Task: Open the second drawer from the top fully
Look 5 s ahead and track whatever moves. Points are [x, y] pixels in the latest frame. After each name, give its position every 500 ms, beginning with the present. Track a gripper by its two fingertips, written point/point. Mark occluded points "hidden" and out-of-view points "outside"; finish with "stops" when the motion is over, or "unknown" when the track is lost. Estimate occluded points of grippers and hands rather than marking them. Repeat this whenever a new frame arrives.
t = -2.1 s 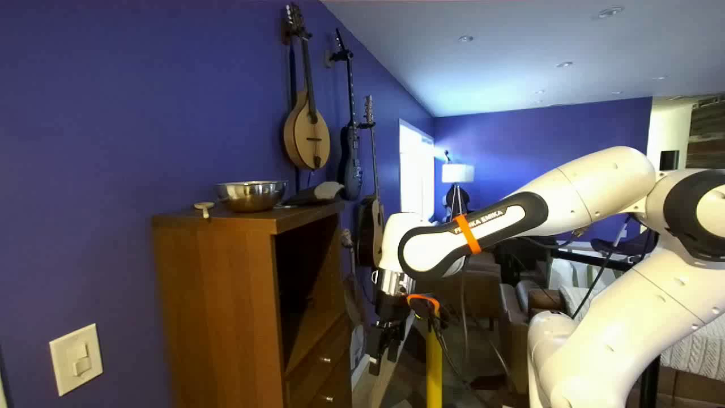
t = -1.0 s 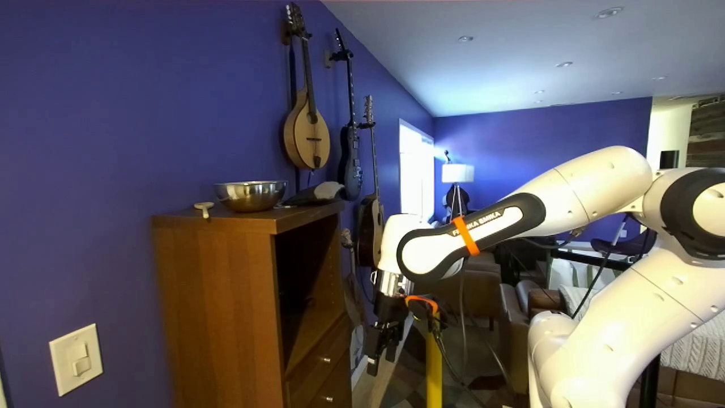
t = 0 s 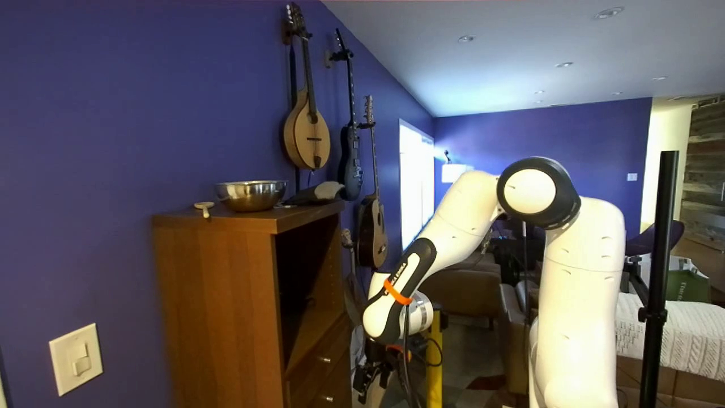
gripper: [381, 387]/[362, 400] [375, 386]/[357, 403] [355, 399]/outside [341, 401]/outside [342, 397]/outside [344, 393]/outside [346, 389]/outside [338, 392]/[328, 407] [330, 406]/outside [332, 406]/outside [362, 406]/outside

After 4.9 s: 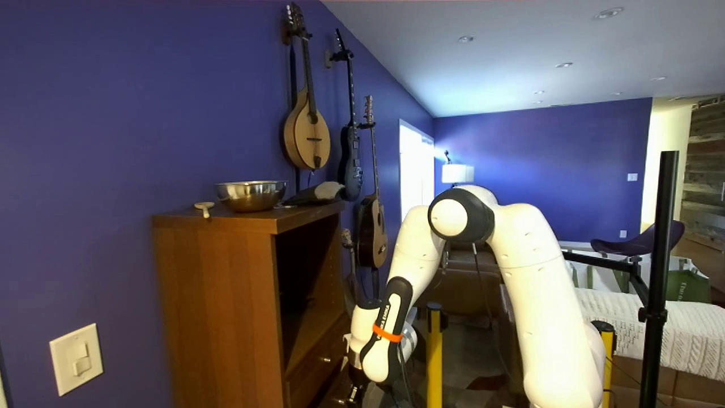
wooden drawer with metal knob: [332, 398] [326, 397] [324, 397] [324, 397] [324, 397] [324, 397] [328, 397] [341, 398] [351, 399] stops
gripper: [356, 407]/outside [372, 392]/outside [352, 395]/outside [348, 397]/outside [336, 398]/outside [331, 404]/outside [334, 404]/[332, 407] outside [396, 401]/outside [391, 377]/[384, 394] [362, 373]/[350, 391]

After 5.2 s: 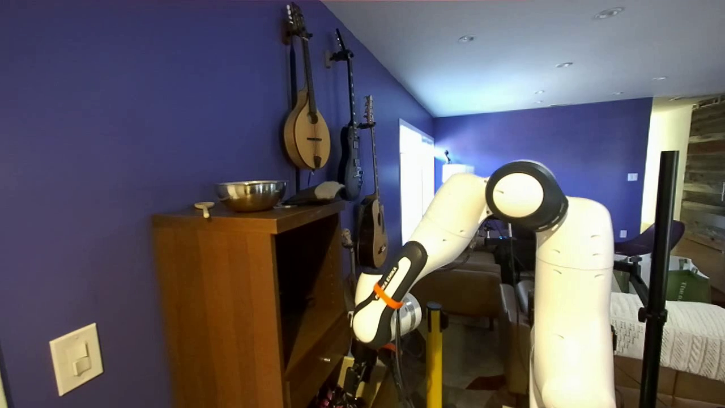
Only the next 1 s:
gripper: [364, 381]/[350, 399] [381, 392]/outside [395, 390]/outside

